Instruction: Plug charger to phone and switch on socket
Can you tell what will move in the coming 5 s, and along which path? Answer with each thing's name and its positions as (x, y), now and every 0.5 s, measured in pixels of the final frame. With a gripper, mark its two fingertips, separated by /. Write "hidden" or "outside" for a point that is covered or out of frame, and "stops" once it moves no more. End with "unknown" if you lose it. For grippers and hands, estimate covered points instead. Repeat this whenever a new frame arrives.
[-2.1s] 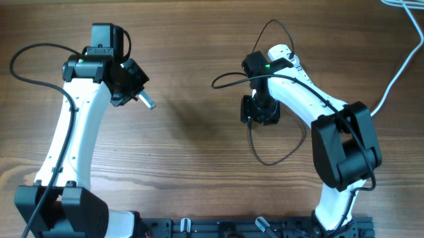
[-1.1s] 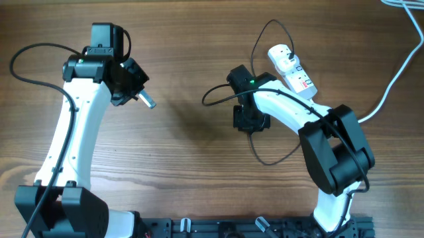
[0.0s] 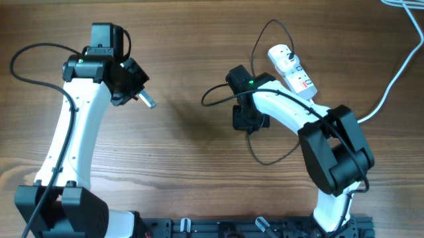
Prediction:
blue-screen Galaxy phone: (136, 86) (165, 63) (195, 54) (204, 59) (205, 61) (205, 62) (204, 62) (201, 61) (197, 61) (200, 76) (208, 93)
black charger cable plug: (248, 122) (232, 113) (219, 108) (217, 106) (215, 106) (214, 104) (213, 103) (211, 102) (207, 101) (207, 113) (211, 126)
robot's left gripper: (137, 87)/(138, 87) (177, 57)/(177, 57) (200, 55)/(200, 55) (209, 62)/(209, 62) (210, 63)/(210, 63) (211, 64)/(211, 64) (211, 64)/(211, 64) (206, 64)/(207, 64) (203, 63)/(204, 63) (207, 73)/(207, 73) (214, 97)/(215, 97)
robot's right gripper: (248, 128)/(248, 128) (229, 115)/(229, 115) (215, 121)/(215, 120) (220, 114)/(220, 114) (216, 115)/(216, 115) (215, 114)/(216, 114) (214, 112)/(214, 111) (211, 108)/(212, 107) (207, 105)/(210, 104) (204, 97)/(227, 86) (274, 85)/(313, 93)

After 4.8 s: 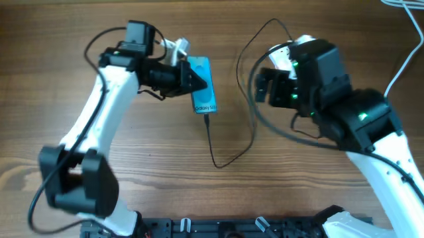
blue-screen Galaxy phone: (202, 85) (215, 103) (211, 106) (218, 106) stops
black charger cable plug: (207, 120) (217, 132) (211, 133) (217, 134) stops
robot's left gripper: (205, 85)/(205, 85) (218, 105)/(219, 105) (210, 107)/(215, 106) (202, 105)/(213, 104) (169, 63)/(201, 62) (162, 58)/(196, 58) stops
robot's right gripper: (255, 79)/(294, 83) (268, 89)/(306, 97) (265, 89)/(302, 97) (265, 89)/(302, 97) (287, 67)/(323, 77) (329, 49)/(362, 59) (305, 66)/(334, 70) (302, 63)/(331, 70) (300, 65)/(327, 72) (300, 67)/(327, 75) (298, 69)/(325, 77)

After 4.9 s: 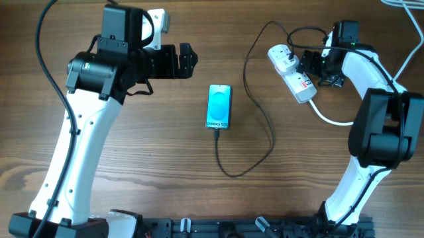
robot's left gripper: (162, 58)/(196, 58) (161, 58)/(196, 58) (161, 59)/(196, 59) (161, 59)/(196, 59) (161, 59)/(196, 59) (161, 59)/(196, 59) (161, 59)/(196, 59) (152, 66)/(188, 65) (123, 114)/(158, 113) (122, 123)/(157, 129) (119, 122)/(154, 126)
robot's right gripper: (299, 69)/(325, 77) (317, 63)/(352, 73) (318, 123)/(355, 136) (303, 112)/(342, 102) (307, 121)/(343, 119) stops

